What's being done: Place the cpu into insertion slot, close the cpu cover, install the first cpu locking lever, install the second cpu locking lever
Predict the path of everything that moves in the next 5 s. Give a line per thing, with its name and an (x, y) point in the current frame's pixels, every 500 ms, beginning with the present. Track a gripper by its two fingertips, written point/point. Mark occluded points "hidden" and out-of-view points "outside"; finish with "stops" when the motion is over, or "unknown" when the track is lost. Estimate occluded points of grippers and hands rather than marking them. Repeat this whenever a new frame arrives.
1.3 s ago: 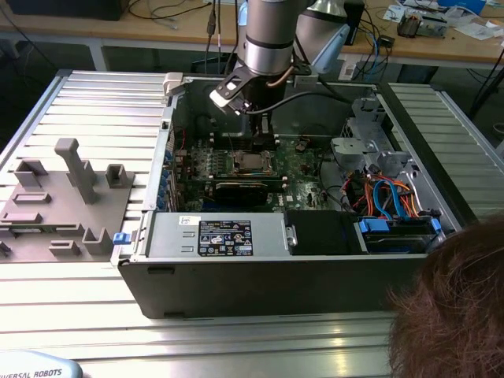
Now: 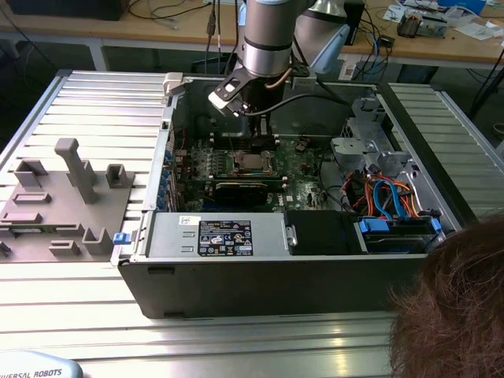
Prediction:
metal cpu socket cover: (253, 146) (253, 146) (253, 147) (253, 147) (253, 147) (253, 148) (253, 149) (253, 151) (253, 155) (253, 158) (253, 161)
gripper: (255, 153)/(255, 153) (255, 153)/(255, 153) (254, 154)/(254, 153) (254, 154)/(254, 154) (254, 155)/(254, 154) (254, 155)/(254, 155) (253, 155)/(253, 155) (250, 156)/(250, 156) (247, 159)/(247, 159) stops

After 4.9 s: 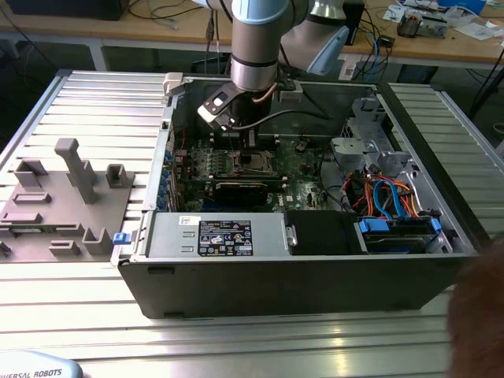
gripper: (245, 162)/(245, 162) (245, 163)/(245, 162) (246, 163)/(246, 163) (247, 162)/(247, 162) (247, 160)/(247, 160) (249, 160)/(249, 160) (251, 160)/(251, 160) (254, 160)/(254, 160) (255, 159)/(255, 159) (256, 156)/(256, 156) (256, 152)/(256, 152)

